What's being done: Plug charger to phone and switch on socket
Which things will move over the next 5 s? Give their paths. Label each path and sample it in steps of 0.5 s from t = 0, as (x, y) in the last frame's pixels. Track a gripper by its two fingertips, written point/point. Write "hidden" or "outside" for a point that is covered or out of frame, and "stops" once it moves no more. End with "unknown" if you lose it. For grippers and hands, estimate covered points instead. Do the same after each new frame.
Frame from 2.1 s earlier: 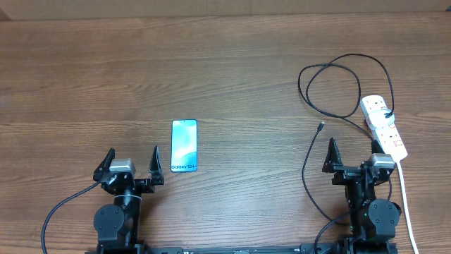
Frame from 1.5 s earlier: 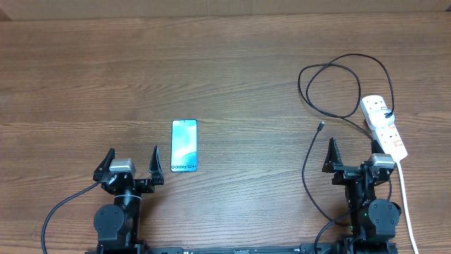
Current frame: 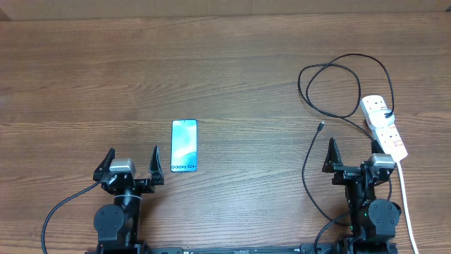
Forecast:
robot's left gripper: (115, 150)/(153, 148) (115, 150)/(153, 148) (115, 150)/(153, 148) (115, 150)/(153, 148) (115, 150)/(153, 148) (116, 150)/(154, 148) (117, 150)/(155, 149) (114, 149)/(154, 150) (121, 118)/(160, 120) (153, 117)/(191, 118) (161, 130)/(197, 129)

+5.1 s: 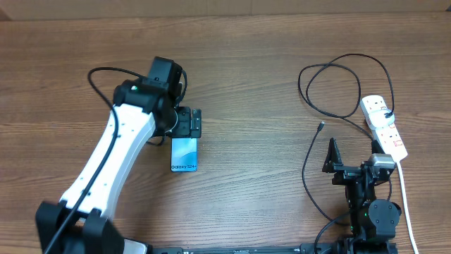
Galaxy phone with blue screen: (184, 145) (184, 145) (184, 145) (184, 145) (184, 145) (184, 145) (184, 145) (185, 145) (184, 149) (184, 152) (196, 145)
robot's left gripper: (161, 133)/(197, 131) (163, 143)/(197, 142) (166, 142)/(199, 142) (167, 145)/(199, 145) (168, 149)/(200, 148) (169, 147)/(200, 146) (170, 146)/(201, 145) (173, 147)/(199, 146) (175, 147)/(196, 146) (173, 153)/(194, 152) (184, 147)/(204, 144)

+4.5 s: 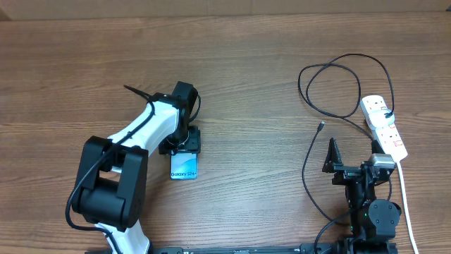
Galaxy phone with blue screen: (184, 152) (196, 145) (208, 138) (216, 137) (214, 133) (212, 132) (211, 130) (204, 120) (195, 108) stops
robot's left gripper: (173, 153)/(194, 152) (184, 147)/(204, 144) (199, 140)/(218, 133) (207, 140)/(225, 130) (206, 138)/(222, 126) (210, 137)/(226, 124) (207, 136)/(224, 124) (194, 125)/(213, 115) (181, 110)/(203, 102) (174, 104)/(197, 98) (180, 107)/(204, 103)

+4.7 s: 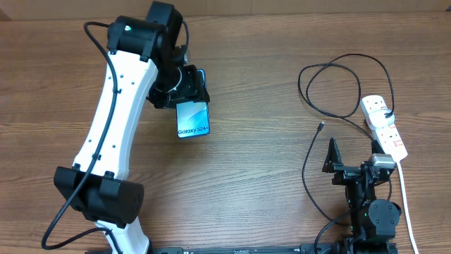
Galaxy phone with blue screen: (192, 104) (196, 110) (201, 115) (206, 116) (209, 114) (209, 114) (209, 114) (209, 114) (209, 114) (210, 110) (213, 108)
robot's left gripper: (180, 106)/(203, 101) (180, 106)/(204, 101) (185, 125)/(207, 119) (196, 118)/(217, 111) (199, 116)/(219, 108) (199, 116)/(219, 108) (199, 116)/(219, 108) (199, 116)/(219, 108) (199, 116)/(219, 108) (201, 112)/(220, 101) (202, 111)/(221, 99)
robot's right gripper: (334, 140)/(372, 142) (324, 142)/(359, 140) (294, 165)/(306, 156) (285, 171)/(297, 161) (272, 164)/(290, 160) (258, 172)/(274, 160) (257, 175)/(272, 162) (252, 185)/(265, 166) (249, 172)/(264, 160) (252, 142)/(264, 141) (241, 145)/(253, 142)

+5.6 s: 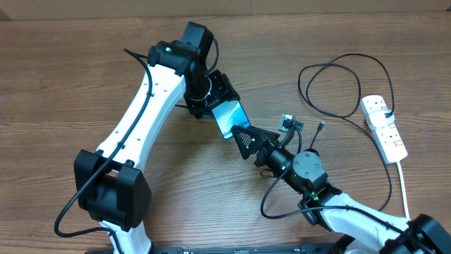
Galaxy phone with blue screen: (227, 111) (235, 114) (244, 116) (250, 119) (250, 119) (250, 119) (250, 119) (250, 119) (250, 119) (248, 121) (246, 126)
robot's left gripper: (216, 113)/(235, 100) (231, 115)/(250, 104) (235, 117)/(254, 106) (240, 119)/(260, 108) (240, 119)/(260, 108) (240, 119)/(260, 108) (240, 119)/(260, 108) (240, 119)/(260, 108) (239, 120)/(261, 107) (235, 123)/(267, 105) (208, 113)/(240, 96)
robot's right gripper: (235, 127)/(249, 128) (235, 125)/(249, 126) (243, 119)/(253, 122) (246, 118)/(253, 120) (247, 119)/(252, 120) (248, 119)/(251, 120) (249, 119)/(251, 120) (251, 119)/(251, 120) (251, 119)/(251, 120) (250, 120)/(250, 120) (252, 128)/(252, 128)

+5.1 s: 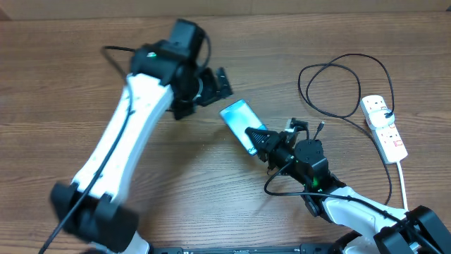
Galaxy phone with blue screen: (246, 127) (221, 144) (217, 153) (218, 157) (218, 157) (219, 157) (220, 153) (221, 151) (222, 149) (223, 145) (216, 143)
robot's left gripper: (195, 111)/(228, 94) (133, 122)/(174, 104) (112, 154)/(154, 129) (88, 219)/(118, 189) (166, 174)/(183, 147) (204, 164)/(217, 134) (220, 155)/(227, 138) (220, 153)/(225, 140) (219, 150)/(222, 144) (220, 145)/(221, 145) (212, 141)/(212, 141)
robot's right gripper: (247, 132)/(247, 132) (226, 147)/(226, 148) (224, 157)/(224, 157) (224, 159)/(224, 159) (224, 158)/(224, 158) (224, 157)/(224, 157) (225, 155)/(225, 155) (226, 153)/(226, 153) (226, 152)/(226, 152) (227, 149)/(227, 149) (226, 149)/(225, 159)

